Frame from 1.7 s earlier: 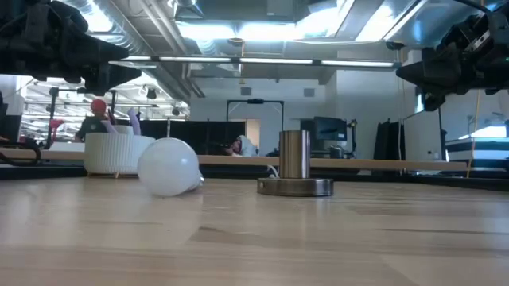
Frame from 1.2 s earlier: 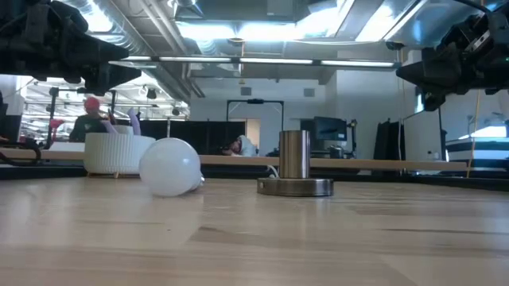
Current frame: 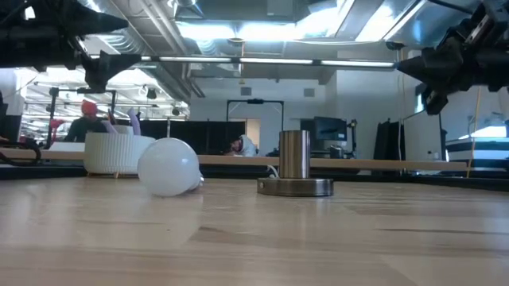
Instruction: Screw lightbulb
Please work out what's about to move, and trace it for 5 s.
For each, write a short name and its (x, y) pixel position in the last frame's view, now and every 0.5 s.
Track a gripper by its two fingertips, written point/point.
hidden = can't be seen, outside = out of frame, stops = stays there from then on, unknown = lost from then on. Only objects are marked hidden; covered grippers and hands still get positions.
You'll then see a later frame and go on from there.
white light bulb: (169, 167) (171, 167) (170, 167) (171, 167) (170, 167) (170, 167) (174, 167) (180, 167) (190, 167) (203, 119) (215, 60)
robot's left gripper: (142, 59)/(130, 27) (147, 57)/(143, 30) (187, 39)/(183, 19) (176, 55)/(165, 24) (143, 141)/(130, 130) (144, 144)/(138, 135) (144, 151)/(148, 140) (141, 170)/(146, 171) (127, 173)/(132, 179) (121, 171)/(124, 179) (106, 142)/(107, 152)
robot's right gripper: (397, 68)/(397, 68) (392, 42)/(392, 42) (354, 20)/(354, 20) outside (237, 49)/(235, 53) (208, 143)/(201, 125) (201, 172)/(191, 150) (199, 182)/(187, 161) (206, 189)/(196, 171) (207, 182)/(202, 169) (205, 114)/(203, 108)

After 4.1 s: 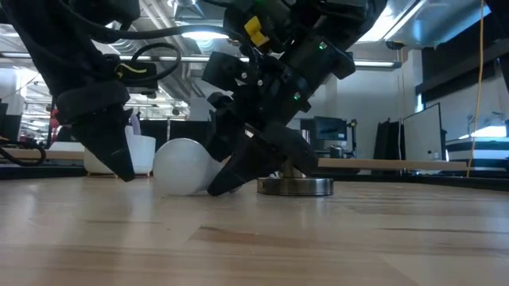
white light bulb: (192, 167) (205, 107) (218, 48) (236, 20) (258, 14) (280, 8) (280, 8) (276, 2) (264, 9) (255, 15) (253, 18)
robot's left gripper: (126, 174)/(131, 179) (116, 167)/(119, 176) (110, 131)/(111, 139) (140, 71)/(144, 54) outside outside outside outside outside (250, 20)/outside (249, 29)/outside
robot's right gripper: (206, 188)/(196, 171) (203, 175)/(199, 163) (211, 91)/(209, 87) (277, 16)/(274, 22) (281, 16)/(278, 27) (280, 12)/(277, 24) (280, 11)/(278, 22) (276, 3)/(273, 16) (257, 14)/(255, 26) (250, 22)/(248, 34) (251, 26)/(249, 37)

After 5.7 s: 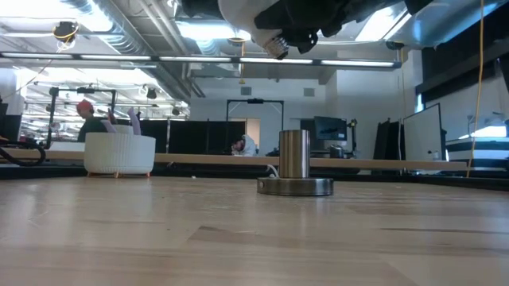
white light bulb: (252, 18) (253, 18) (261, 38) (279, 72) (271, 85) (263, 97) (264, 101) (267, 104) (269, 104) stops
metal lamp base with socket: (295, 164) (295, 164) (295, 164) (295, 164) (282, 164) (270, 164) stops
robot's left gripper: (252, 20)/outside (252, 21)/outside (259, 47)/(271, 23) (277, 73)/(293, 58) (270, 81)/(290, 67) (257, 100)/(278, 89) (257, 110)/(284, 99) (258, 116)/(285, 106) (263, 117)/(286, 108) (269, 115)/(281, 108) (277, 114)/(271, 112)
robot's right gripper: (251, 24)/(249, 37) (288, 22)/(279, 39) (339, 102)/(327, 106) (328, 142)/(314, 144) (301, 178)/(287, 176) (294, 183)/(282, 180) (294, 184)/(282, 181) (295, 184)/(282, 182) (289, 180)/(279, 180) stops

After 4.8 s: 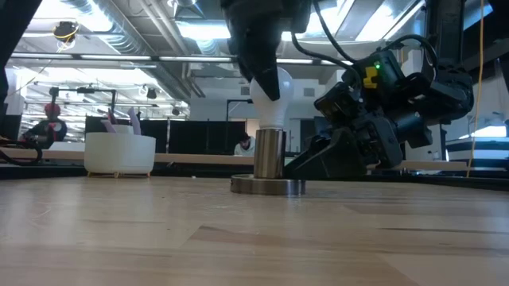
robot's left gripper: (274, 114)/(275, 111) (282, 113)/(268, 114) (276, 115)/(270, 115) (260, 127)/(267, 124) (266, 117)/(274, 111) (266, 115)/(273, 105) (275, 102)/(283, 89) (270, 83)/(285, 67) (251, 91)/(282, 73) (253, 102)/(285, 85) (257, 103)/(277, 91)

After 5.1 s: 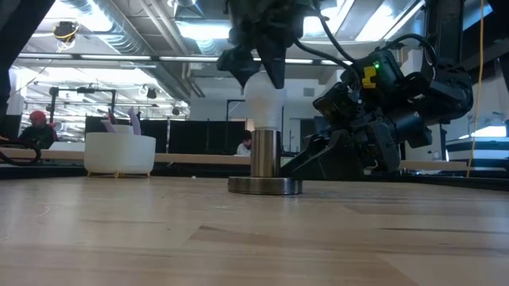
white light bulb: (266, 108) (269, 108) (270, 107) (270, 108) (266, 109) (262, 110) (254, 110) stops
metal lamp base with socket: (266, 164) (265, 163) (265, 163) (264, 164) (263, 164) (260, 163) (251, 163) stops
robot's left gripper: (260, 104)/(278, 92) (277, 101)/(273, 94) (285, 99)/(269, 95) (278, 101)/(272, 95) (277, 98)/(274, 89) (260, 76)/(286, 56) (235, 87)/(275, 74) (236, 100)/(276, 91) (237, 105)/(273, 98) (246, 105)/(267, 99) (263, 104)/(255, 99)
robot's right gripper: (287, 183)/(278, 181) (288, 183)/(278, 181) (289, 183)/(278, 181) (288, 183)/(278, 181) (288, 183)/(277, 181) (285, 182)/(277, 180) (269, 181)/(264, 178) stops

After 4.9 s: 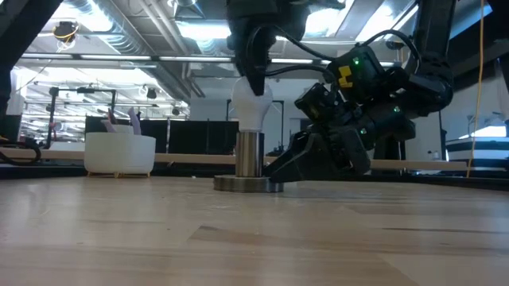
robot's left gripper: (260, 104)/(259, 98) (271, 103)/(255, 100) (268, 103)/(258, 100) (265, 103)/(253, 102) (262, 102)/(248, 99) (244, 80)/(255, 69) (235, 78)/(258, 71) (238, 87)/(277, 75) (243, 88)/(282, 76) (215, 67)/(250, 61) (233, 89)/(273, 78)

